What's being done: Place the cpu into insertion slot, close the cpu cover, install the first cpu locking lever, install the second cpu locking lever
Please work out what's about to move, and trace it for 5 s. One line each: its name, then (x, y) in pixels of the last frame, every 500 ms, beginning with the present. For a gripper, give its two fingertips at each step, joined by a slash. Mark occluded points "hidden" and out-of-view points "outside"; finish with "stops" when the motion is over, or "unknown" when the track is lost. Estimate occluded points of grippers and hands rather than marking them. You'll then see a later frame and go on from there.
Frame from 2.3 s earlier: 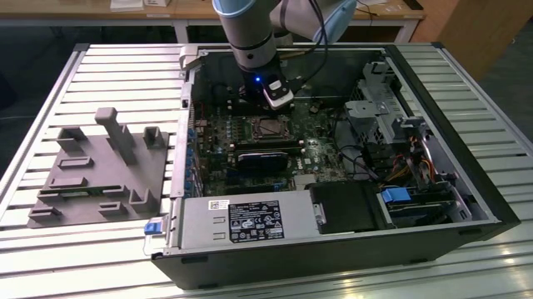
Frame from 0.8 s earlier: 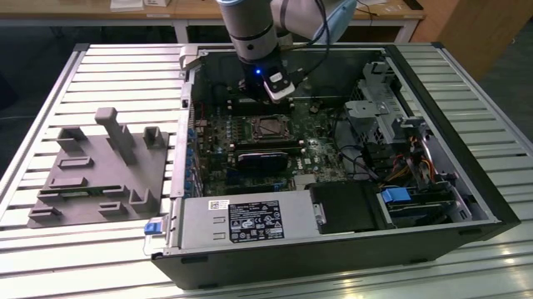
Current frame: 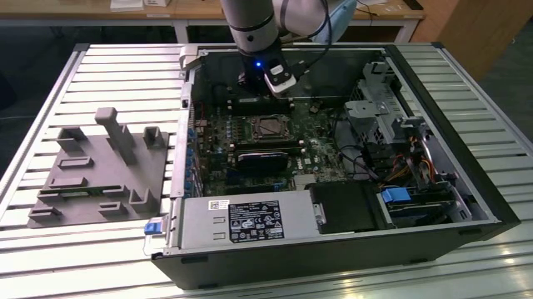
gripper: (277, 104)/(277, 104) (277, 104)/(277, 104) (277, 106)/(277, 106) (276, 108)/(276, 108) (272, 110)/(272, 110) (271, 111)/(271, 111) (272, 112)/(272, 112) (272, 114)/(272, 114) (273, 116)/(273, 116) stops

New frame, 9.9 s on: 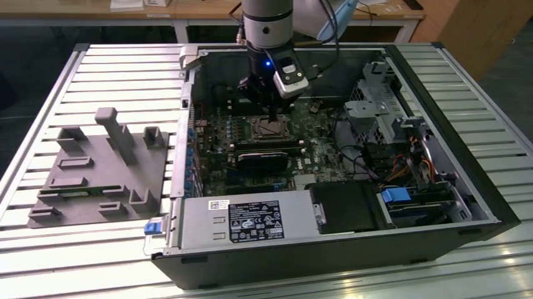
gripper: (275, 119)/(275, 119) (275, 120)/(275, 120) (275, 122)/(275, 122) (276, 125)/(276, 125) (276, 127)/(276, 127) (276, 128)/(276, 128) (276, 129)/(276, 129) (276, 130)/(276, 130) (274, 130)/(274, 130) stops

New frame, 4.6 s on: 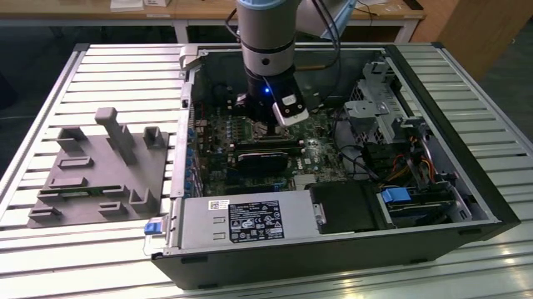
gripper: (273, 132)/(273, 132) (271, 133)/(271, 133) (268, 135)/(267, 135) (267, 135)/(267, 135) (265, 135)/(265, 135) (264, 136)/(264, 136) (261, 137)/(261, 137) (259, 137)/(259, 137) (258, 137)/(258, 137) stops

